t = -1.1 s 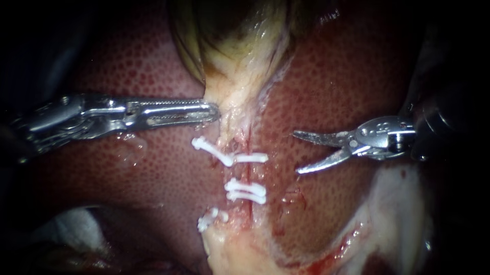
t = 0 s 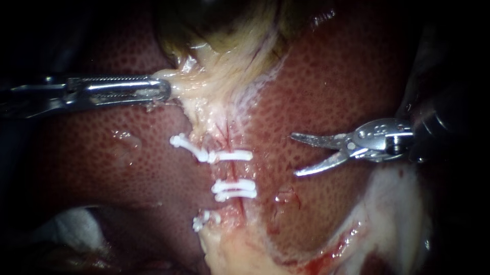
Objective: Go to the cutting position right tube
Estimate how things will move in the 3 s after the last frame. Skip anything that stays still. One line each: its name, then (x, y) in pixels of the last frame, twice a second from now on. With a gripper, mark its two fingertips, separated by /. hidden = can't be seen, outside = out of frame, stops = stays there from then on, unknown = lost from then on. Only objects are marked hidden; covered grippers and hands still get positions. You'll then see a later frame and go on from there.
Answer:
right gripper: (291, 135)/(295, 173) (261, 154)/(265, 191) (241, 164)/(241, 199) (235, 163)/(230, 196) (224, 167)/(223, 200) (211, 168)/(210, 200) (200, 168)/(200, 200)

